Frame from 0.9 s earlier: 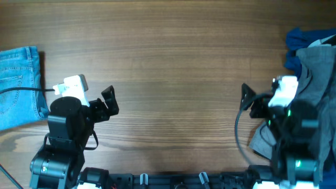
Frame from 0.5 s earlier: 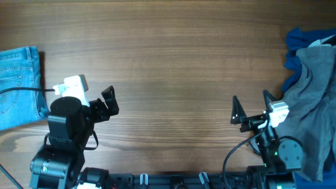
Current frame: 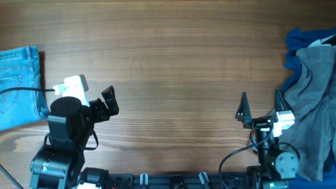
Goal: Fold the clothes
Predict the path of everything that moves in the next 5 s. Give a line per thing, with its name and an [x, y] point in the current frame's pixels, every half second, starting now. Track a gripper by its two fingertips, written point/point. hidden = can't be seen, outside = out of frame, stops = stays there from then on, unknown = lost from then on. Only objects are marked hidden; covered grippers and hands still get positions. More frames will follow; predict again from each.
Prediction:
robot's left gripper: [81, 94]/[111, 88] [81, 94]/[111, 88] [81, 94]/[111, 88] [81, 94]/[111, 88] [80, 99]/[109, 92] [76, 108]/[102, 101] [68, 102]/[96, 96] [74, 104]/[101, 98] [77, 103]/[104, 99] stops
robot's right gripper: [245, 93]/[276, 90] [238, 98]/[267, 95] stops

